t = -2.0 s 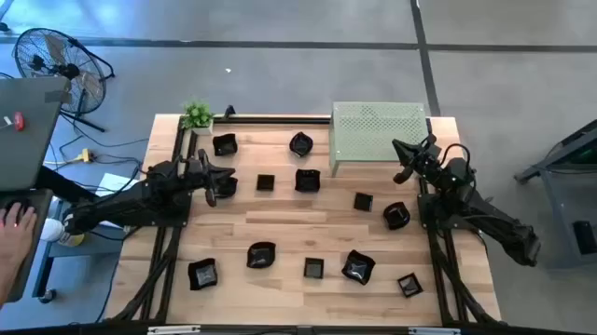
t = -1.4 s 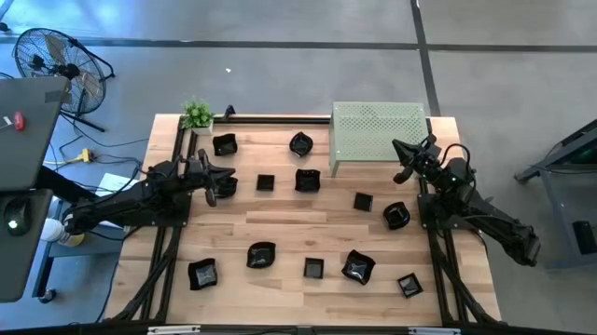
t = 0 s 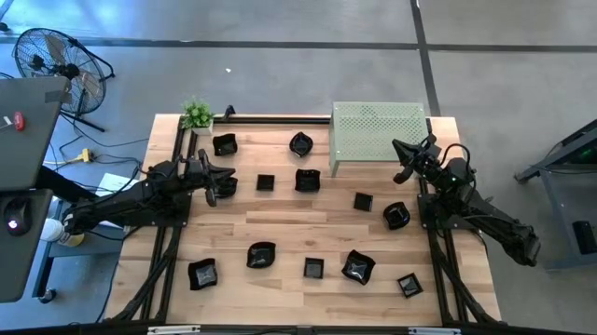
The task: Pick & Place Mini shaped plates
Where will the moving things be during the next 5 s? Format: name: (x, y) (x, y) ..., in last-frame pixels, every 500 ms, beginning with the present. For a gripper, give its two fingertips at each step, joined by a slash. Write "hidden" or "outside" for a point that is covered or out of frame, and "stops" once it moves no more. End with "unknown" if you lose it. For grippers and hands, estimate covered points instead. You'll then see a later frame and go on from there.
black wavy square plate: (358, 267) (358, 267) (358, 267) (358, 267) (358, 267) (358, 267) (358, 267) (356, 266) (348, 225) (345, 148) (353, 109)
robot's left gripper: (236, 172)/(236, 172) (233, 166)/(233, 166) (225, 151)/(225, 151) (228, 155)/(228, 155) stops
robot's right gripper: (392, 141)/(392, 141) (395, 139)/(395, 138) (405, 132)/(405, 132) (376, 154)/(376, 154) (367, 223)/(367, 222) (362, 258)/(363, 252) (357, 260)/(358, 257) (356, 256)/(356, 256) (351, 223)/(352, 223) (351, 126)/(352, 126) (361, 99)/(362, 99)

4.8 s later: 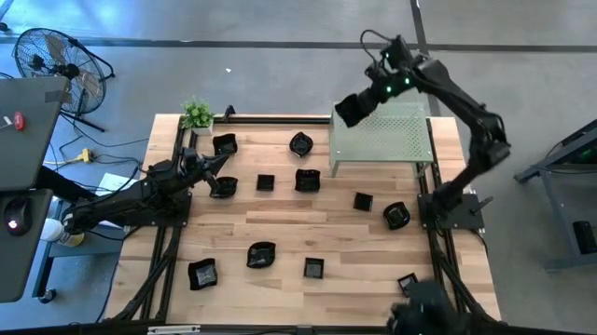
small black square plate: (266, 182) (266, 182) (266, 182) (266, 182) (266, 182) (266, 182) (266, 182) (271, 183) (276, 185) (276, 185) (280, 168)
robot's left gripper: (228, 156)/(228, 156) (229, 157)/(229, 157) (229, 157)/(229, 157) (232, 161)/(232, 161) (243, 168)/(243, 168) (252, 177)/(252, 178) (253, 183)/(257, 185) (259, 185)/(261, 186) (264, 186)/(267, 187) (267, 187)/(272, 188) (270, 187)/(271, 188)
robot's right gripper: (357, 102)/(357, 102) (360, 102)/(360, 102) (361, 100)/(362, 99) (368, 99)/(368, 98) (351, 139)/(351, 139) (354, 159)/(354, 159) stops

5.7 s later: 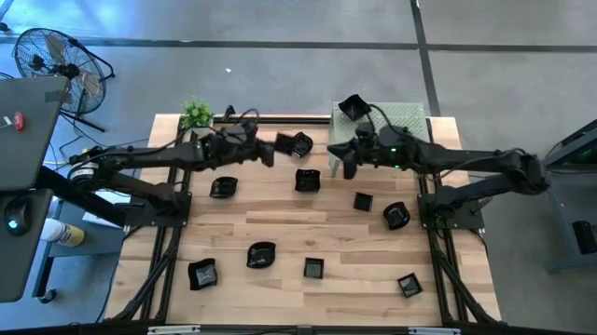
small black square plate: (285, 144) (291, 123) (292, 118) (292, 118) (295, 117) (346, 107) (394, 108) stops
robot's left gripper: (279, 141)/(279, 141) (285, 119)/(285, 119) (285, 117)/(285, 117) (285, 117)/(286, 117) (283, 118)/(285, 120) (269, 121)/(274, 125) (273, 129)/(273, 130) (275, 134)/(275, 134) stops
robot's right gripper: (326, 147)/(326, 147) (320, 127)/(322, 125) (304, 120)/(307, 118) (300, 120)/(302, 119) (304, 117)/(304, 117) (350, 104)/(350, 104) (401, 107)/(402, 107) (398, 110)/(399, 110) (397, 110)/(400, 109) (397, 109)/(403, 108) (381, 121)/(381, 120)

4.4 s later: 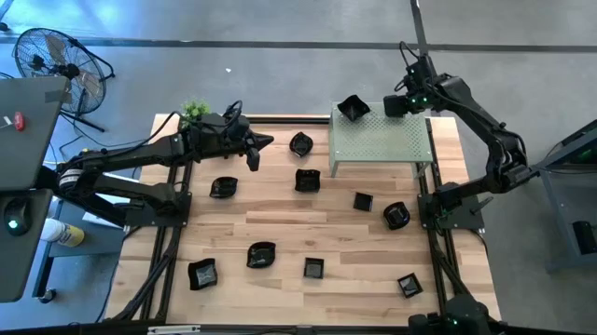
black leaf-shaped plate: (396, 216) (396, 216) (396, 216) (396, 216) (397, 216) (399, 217) (399, 218) (398, 219) (391, 220) (377, 201) (374, 161)
robot's left gripper: (273, 137)/(273, 137) (273, 137)/(273, 137) (277, 142)/(277, 142) (276, 152)/(276, 152) stops
robot's right gripper: (398, 108)/(402, 108) (387, 113)/(388, 112) (380, 181)/(380, 180) (390, 207)/(387, 201) (387, 210)/(384, 204) (392, 213)/(390, 210) (390, 211)/(388, 208) (391, 212)/(390, 211) (386, 211)/(386, 211) (374, 198)/(374, 198) (378, 137)/(378, 136)

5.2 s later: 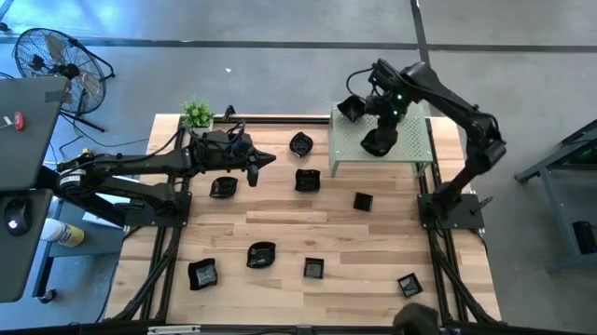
black wavy square plate: hidden hidden hidden hidden hidden hidden (225, 144) (228, 150) (234, 160) (245, 173) (272, 196)
robot's left gripper: (276, 157)/(276, 157) (276, 157)/(276, 157) (276, 157)/(276, 157) (272, 159)/(272, 159) (267, 156)/(267, 156) (241, 149)/(241, 149) (233, 147)/(239, 147) (237, 149)/(239, 149) (242, 151)/(242, 151) (261, 186)/(261, 186) (276, 204)/(276, 204)
robot's right gripper: (380, 131)/(380, 131) (384, 127)/(384, 126) (385, 126)/(385, 123) (357, 119)/(357, 119) (361, 141)/(361, 141) (360, 144)/(360, 143) stops

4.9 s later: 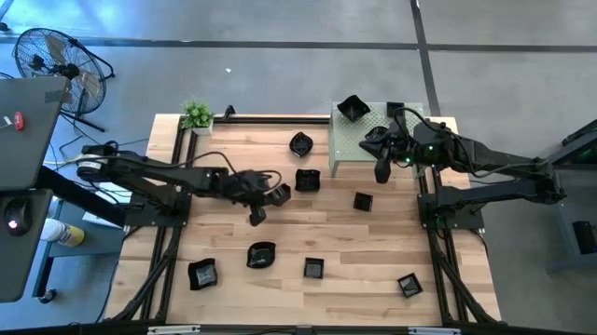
black wavy square plate: (270, 194) (284, 206) (284, 210) (285, 213) (285, 213) (285, 213) (285, 214) (289, 217) (298, 203) (317, 169) (337, 134)
robot's left gripper: (274, 202)/(274, 202) (279, 220)/(279, 220) (282, 224)/(282, 229) (271, 209)/(271, 209) (257, 204)/(257, 204) (247, 202)/(247, 202) (245, 200)/(245, 200) (245, 200)/(245, 200) (245, 199)/(245, 199) (245, 179)/(245, 179) (243, 174)/(243, 174)
robot's right gripper: (359, 144)/(359, 144) (358, 151)/(358, 151) (356, 167)/(356, 167) (336, 195)/(336, 194) (306, 213)/(309, 212) (296, 215)/(301, 213) (297, 213)/(299, 213) (301, 219)/(301, 219) (312, 197)/(313, 196) (356, 113)/(356, 113) (369, 103)/(369, 103)

